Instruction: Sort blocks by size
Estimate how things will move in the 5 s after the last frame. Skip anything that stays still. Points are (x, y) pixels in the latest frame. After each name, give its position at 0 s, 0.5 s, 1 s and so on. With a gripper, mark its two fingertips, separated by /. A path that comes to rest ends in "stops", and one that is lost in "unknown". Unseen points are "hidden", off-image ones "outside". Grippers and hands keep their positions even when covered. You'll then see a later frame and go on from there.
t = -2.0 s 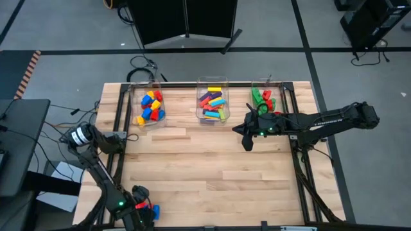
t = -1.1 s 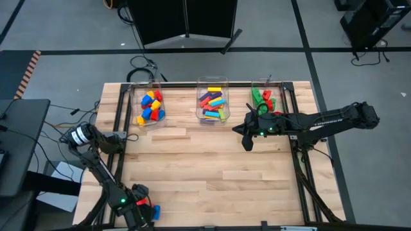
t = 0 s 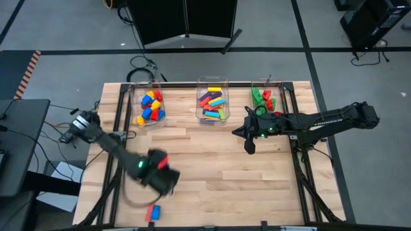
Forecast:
robot's left gripper: (161, 169)/(167, 172) (164, 115)/(168, 119) (156, 97)/(161, 100) (150, 94)/(154, 96) (150, 92)/(157, 96) (149, 87)/(157, 91) (161, 96)/(168, 101) (171, 121)/(179, 128) (167, 159)/(176, 165) (158, 197)/(168, 201) (152, 214)/(163, 216)

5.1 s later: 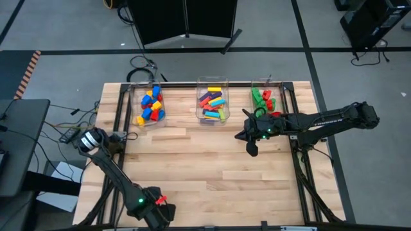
blue block: hidden hidden hidden hidden hidden (143, 90) (142, 90) (143, 93) (144, 97) stops
robot's left gripper: (151, 214)/(162, 215) (152, 216)/(163, 218) (155, 213)/(161, 214) (168, 192)/(173, 194) (172, 126)/(177, 129) (148, 92)/(153, 94) (140, 89)/(145, 91) (137, 91)/(143, 94) (136, 92)/(143, 96) (144, 95)/(152, 98) (160, 122)/(168, 127)

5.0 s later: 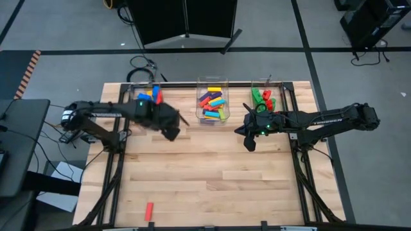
robot's left gripper: (160, 122)/(168, 127) (159, 146)/(167, 150) (159, 155)/(167, 158) (158, 157)/(167, 160) (161, 162)/(170, 164) (157, 190)/(166, 192) (146, 210)/(155, 211) (144, 211)/(153, 212) (151, 209)/(155, 210) (174, 173)/(178, 175) (198, 120)/(201, 122)
robot's right gripper: (234, 132)/(235, 131) (240, 136)/(240, 135) (255, 138)/(255, 137) (260, 138)/(259, 138) (256, 136)/(256, 135) stops

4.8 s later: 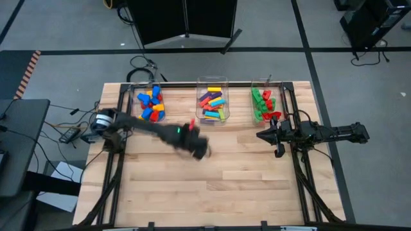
long red block: hidden (207, 87) (207, 94) (207, 100) stops
robot's left gripper: (188, 142)/(192, 145) (207, 91)/(210, 94) (211, 89)/(213, 91) (210, 98)/(212, 101) (210, 96)/(214, 101) (216, 90)/(220, 95) (229, 120)/(231, 128) (225, 141)/(226, 149) (186, 139)/(186, 147) (165, 138)/(164, 145) (160, 136)/(158, 144)

